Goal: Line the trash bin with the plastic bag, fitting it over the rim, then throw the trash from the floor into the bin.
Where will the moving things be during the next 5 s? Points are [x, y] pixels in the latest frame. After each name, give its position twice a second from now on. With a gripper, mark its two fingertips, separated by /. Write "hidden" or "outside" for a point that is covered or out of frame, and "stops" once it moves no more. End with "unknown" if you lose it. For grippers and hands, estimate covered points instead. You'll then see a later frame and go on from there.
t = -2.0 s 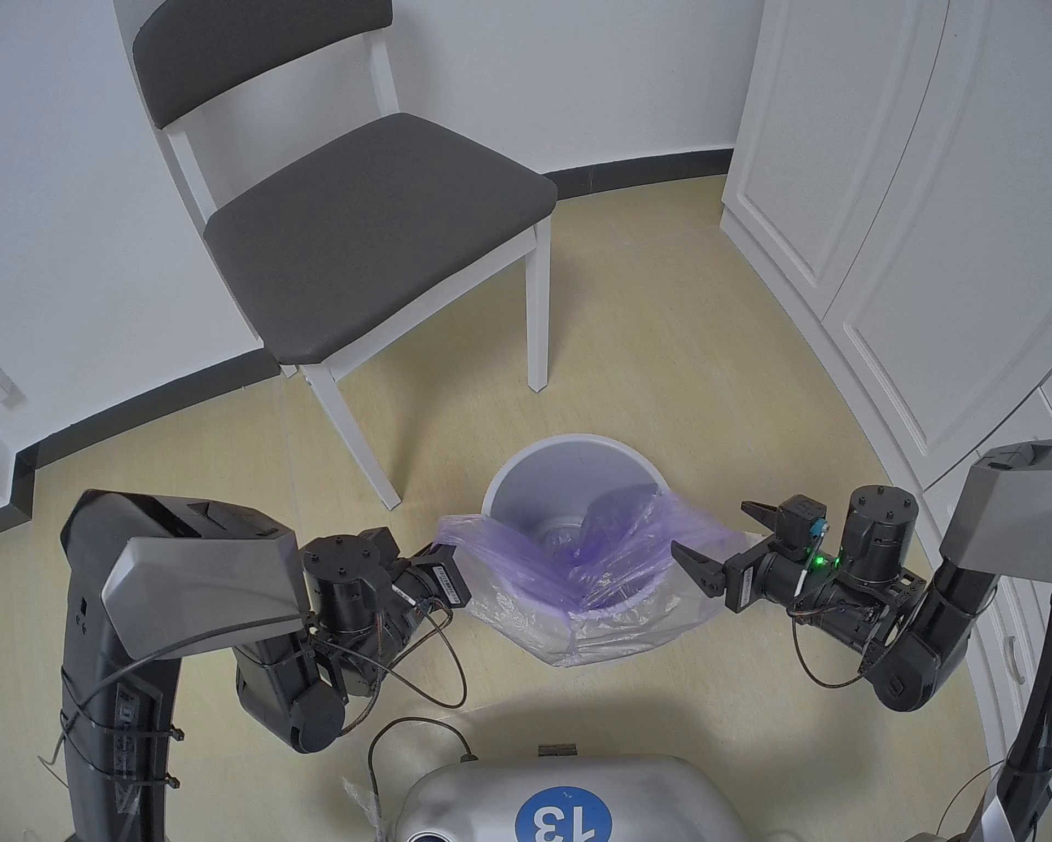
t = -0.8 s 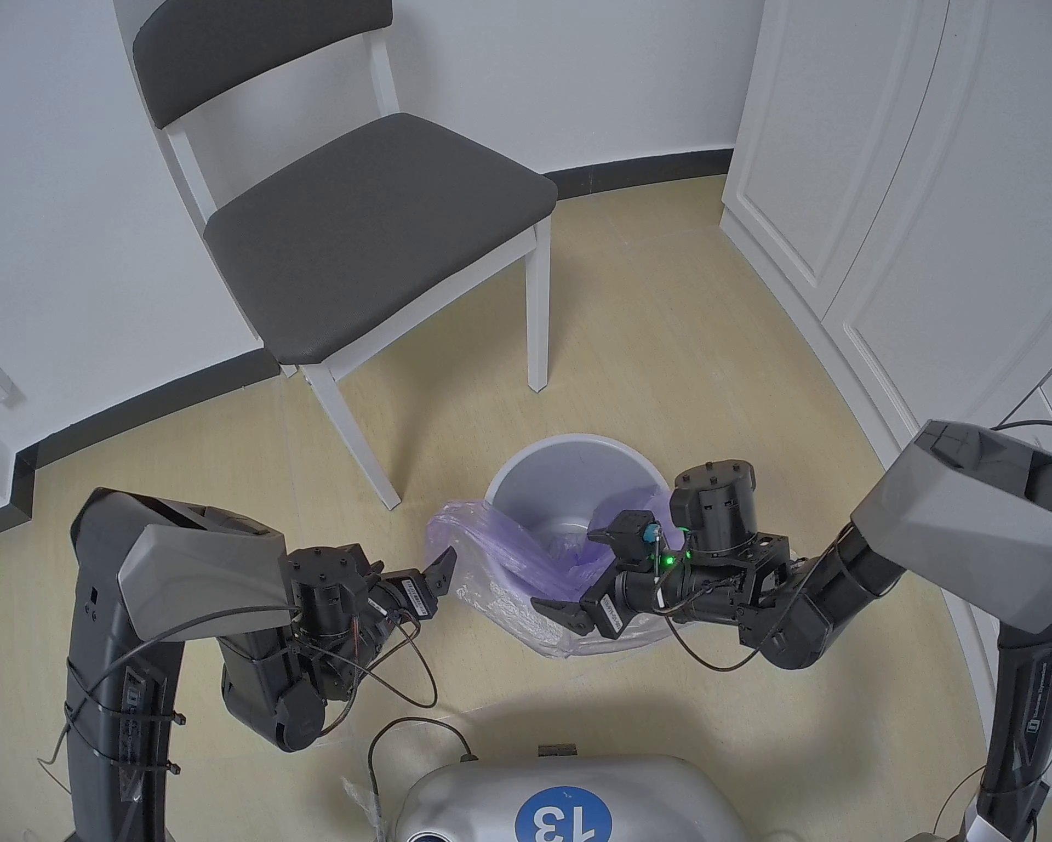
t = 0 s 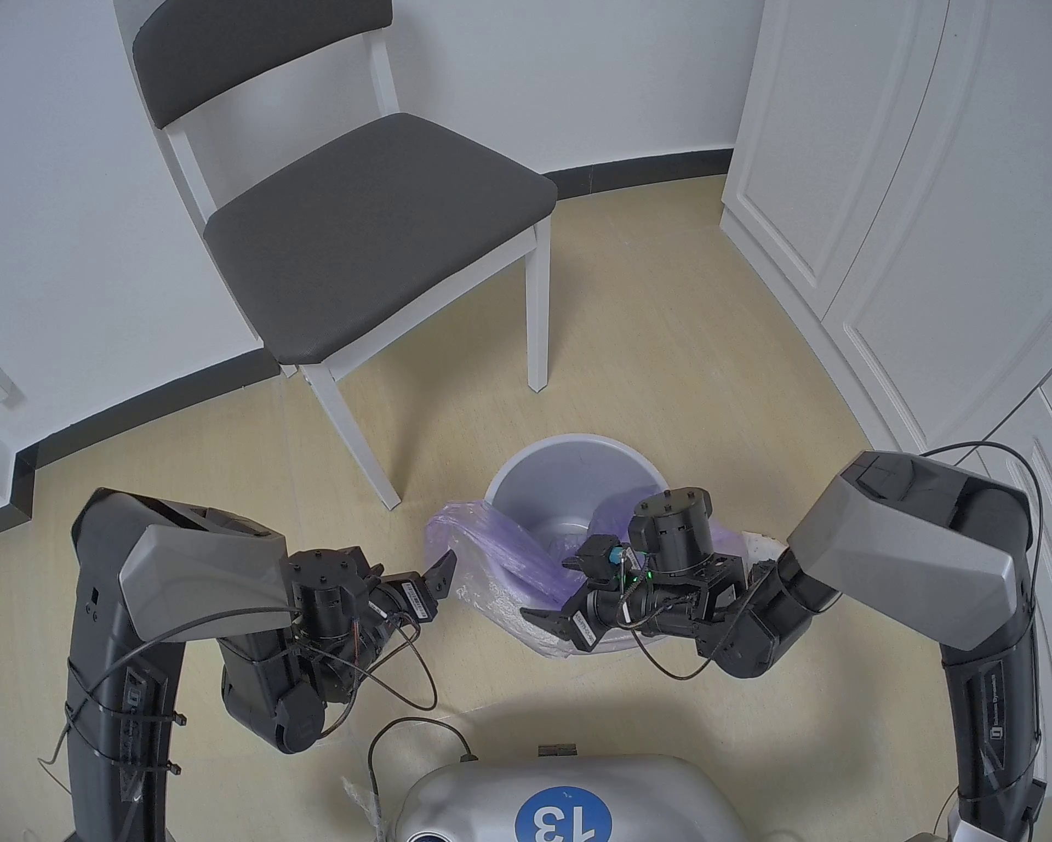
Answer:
purple plastic bag: [579, 571] [582, 549] [583, 528] [581, 537] [575, 550] [568, 563] stops
robot's left gripper: [383, 577]/[451, 566] [384, 578]/[453, 568] [387, 581]/[456, 570] [387, 580]/[456, 570] [388, 577]/[458, 567] [383, 567]/[455, 557] [383, 550]/[456, 539] [383, 548]/[457, 537] [387, 559]/[460, 549] stops
robot's right gripper: [528, 605]/[557, 573] [549, 533]/[552, 531] [545, 440]/[548, 438] [555, 501]/[557, 498] [522, 567]/[524, 564] [526, 554]/[529, 551] [518, 556]/[520, 553] [491, 575]/[549, 515] [591, 570]/[642, 507] [586, 580]/[634, 518] [586, 598]/[632, 530]

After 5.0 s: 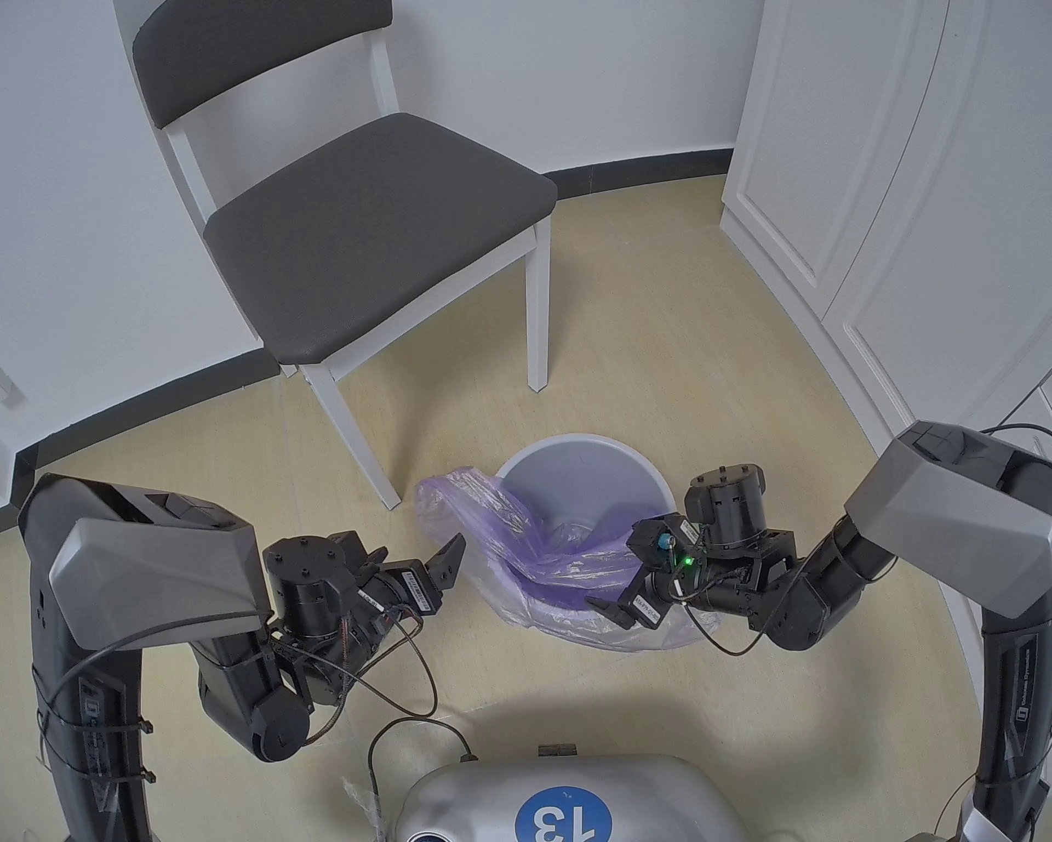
purple plastic bag: [570, 569] [570, 569] [575, 566] [579, 537] [581, 513] [579, 511] [577, 510] [590, 516] [585, 521] stops
robot's left gripper: [386, 561]/[459, 551] [386, 562]/[459, 552] [384, 559]/[457, 549] [382, 558]/[455, 548] [381, 557]/[454, 546] [382, 558]/[454, 547] [389, 515]/[467, 519] [420, 480]/[499, 493] [437, 462]/[517, 479] [458, 484]/[538, 509] [447, 462]/[522, 486]
robot's right gripper: [586, 598]/[632, 530] [585, 593]/[630, 525] [619, 531]/[621, 528] [622, 446]/[625, 444] [625, 411]/[628, 410] [607, 406]/[639, 392] [600, 394]/[663, 377] [622, 413]/[685, 402] [604, 415]/[667, 406] [608, 481]/[667, 463] [638, 446]/[697, 433]

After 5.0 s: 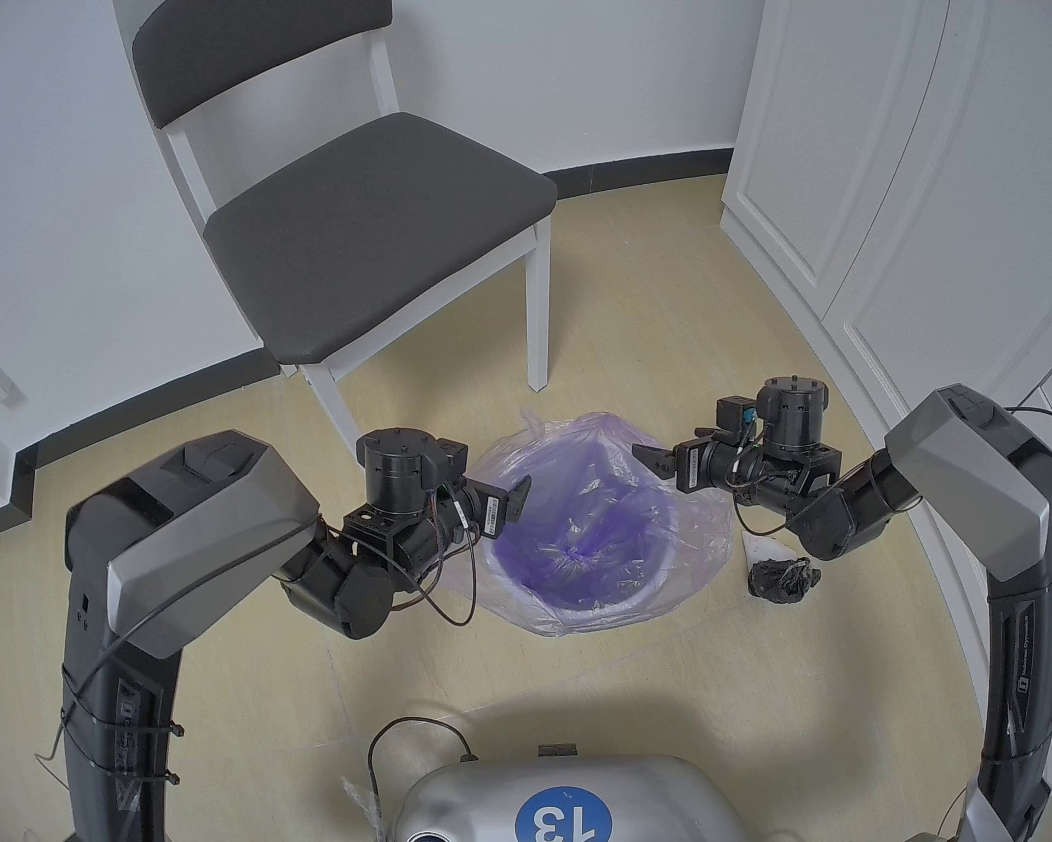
purple plastic bag: [582, 526] [582, 526] [582, 526] [581, 525] [578, 530] [578, 532] [579, 533] [579, 535] [575, 539] stops
robot's left gripper: [447, 462]/[522, 486] [441, 446]/[515, 464] [444, 436]/[518, 454] [438, 431]/[512, 447] [423, 432]/[494, 445] [418, 449]/[486, 461] [402, 430]/[472, 439] [380, 465]/[454, 477] [370, 534]/[444, 552] [385, 536]/[455, 553] [396, 521]/[462, 535]
robot's right gripper: [638, 446]/[697, 433] [653, 469]/[714, 456] [651, 466]/[710, 460] [656, 448]/[713, 448] [655, 457]/[711, 458] [651, 473]/[706, 474] [659, 460]/[713, 465] [678, 446]/[735, 450] [707, 507]/[762, 490] [694, 539]/[747, 520] [672, 540]/[726, 527]

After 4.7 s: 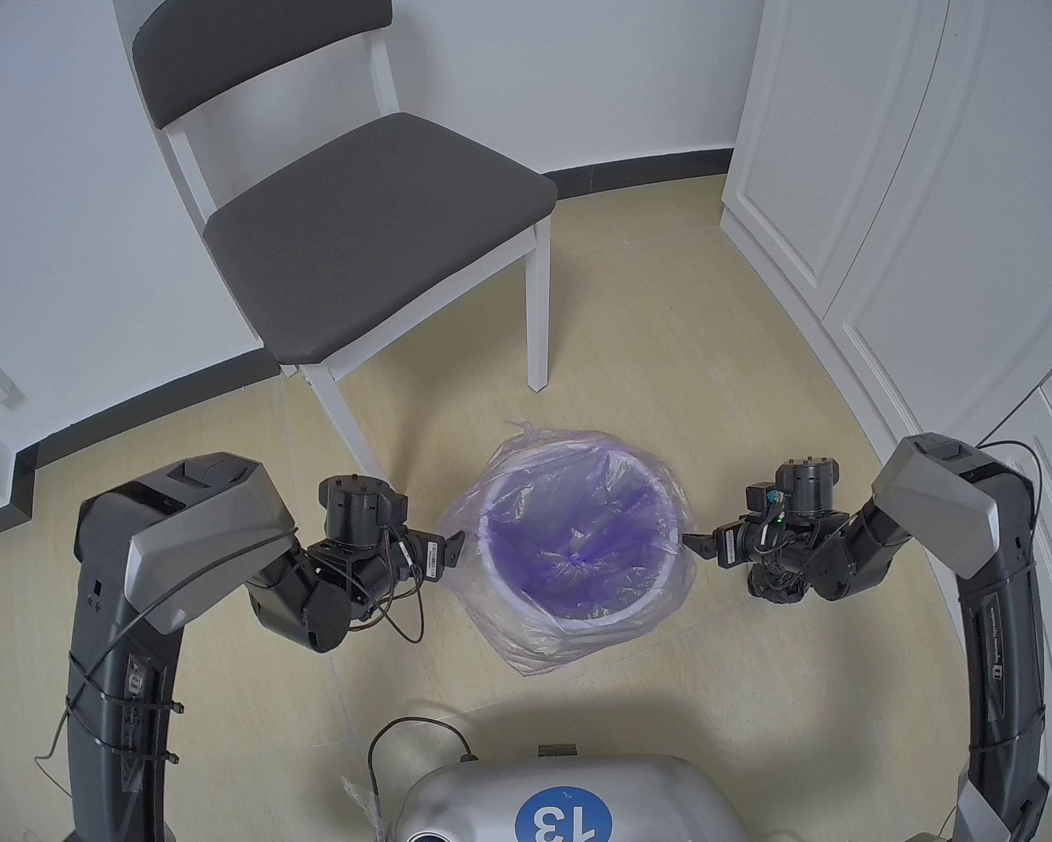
purple plastic bag: [569, 544] [568, 543] [567, 541] [568, 541] [568, 541] [567, 541] [567, 541] [567, 541] [566, 532] [565, 521] [565, 512]
crumpled black and white trash: [779, 571] [779, 571] [779, 571] [779, 571] [779, 571] [779, 573] [779, 571] [779, 571] [778, 563] [778, 554] [775, 538]
robot's left gripper: [390, 529]/[459, 545] [399, 520]/[463, 533] [377, 524]/[445, 537] [372, 515]/[448, 532] [374, 528]/[451, 547] [373, 534]/[451, 553] [365, 534]/[444, 553] [346, 555]/[425, 573] [346, 571]/[425, 585] [358, 585]/[439, 603] [360, 580]/[440, 597]
robot's right gripper: [682, 536]/[736, 521] [671, 547]/[724, 535] [684, 536]/[738, 522] [774, 524]/[823, 501] [769, 561]/[816, 542] [778, 563]/[786, 561] [797, 508]/[800, 507] [752, 410]/[756, 409] [748, 473]/[804, 460] [764, 531]/[814, 520] [761, 544]/[812, 535]

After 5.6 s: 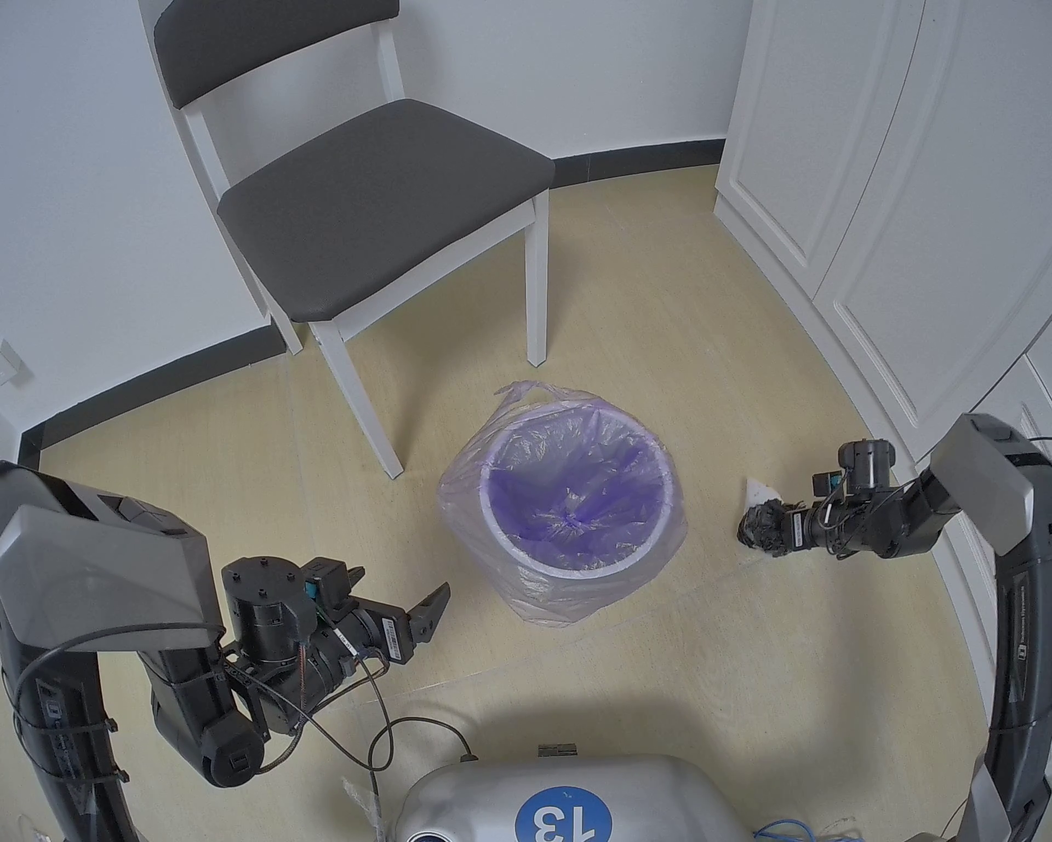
purple plastic bag: [564, 502] [565, 537] [567, 563] [567, 571] stops
crumpled black and white trash: [771, 518] [731, 443] [635, 475] [613, 551] [616, 582] [595, 568] [591, 561] [589, 565] [586, 571] [583, 578] [581, 589]
robot's right gripper: [788, 514]/[790, 514] [758, 447]/[761, 446] [638, 497]/[642, 496] [631, 581]/[634, 578] [636, 600]/[639, 598] [604, 570]/[607, 568] [608, 579]/[611, 576] [607, 558]/[610, 556] [584, 583]/[587, 580] [615, 586]/[618, 583] [597, 584]/[600, 581]

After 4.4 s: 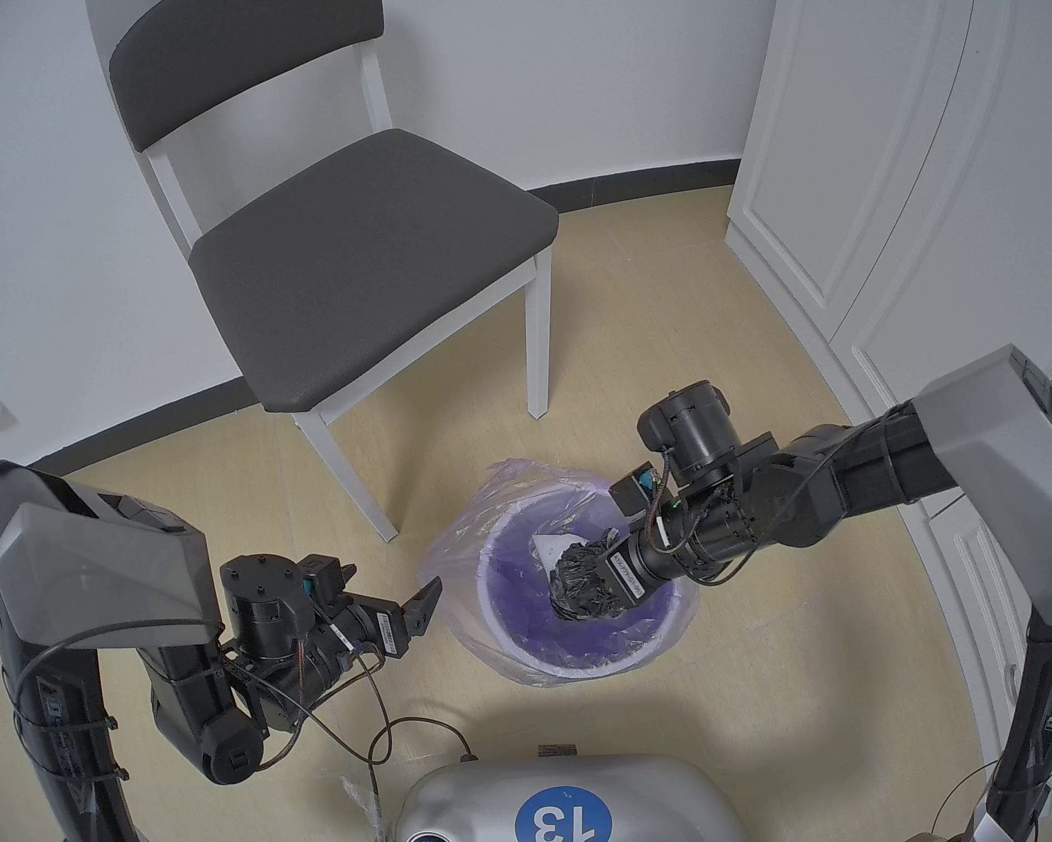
crumpled black and white trash: [584, 576] [581, 587] [579, 599] [578, 613] stops
robot's left gripper: [356, 580]/[436, 595] [358, 582]/[439, 597] [359, 585]/[439, 601] [364, 586]/[444, 601] [383, 558]/[458, 568] [364, 560]/[430, 563] [368, 570]/[433, 574] [360, 565]/[427, 569] [326, 521]/[403, 532] [248, 426]/[338, 433] [121, 426]/[205, 431]
robot's right gripper: [604, 577]/[607, 575] [605, 586]/[608, 584] [586, 598]/[594, 592] [561, 599]/[619, 549] [659, 545]/[719, 504] [683, 578]/[742, 541] [668, 599]/[724, 565] [683, 587]/[740, 557] [738, 515]/[801, 486] [855, 381]/[923, 370] [1036, 449]/outside

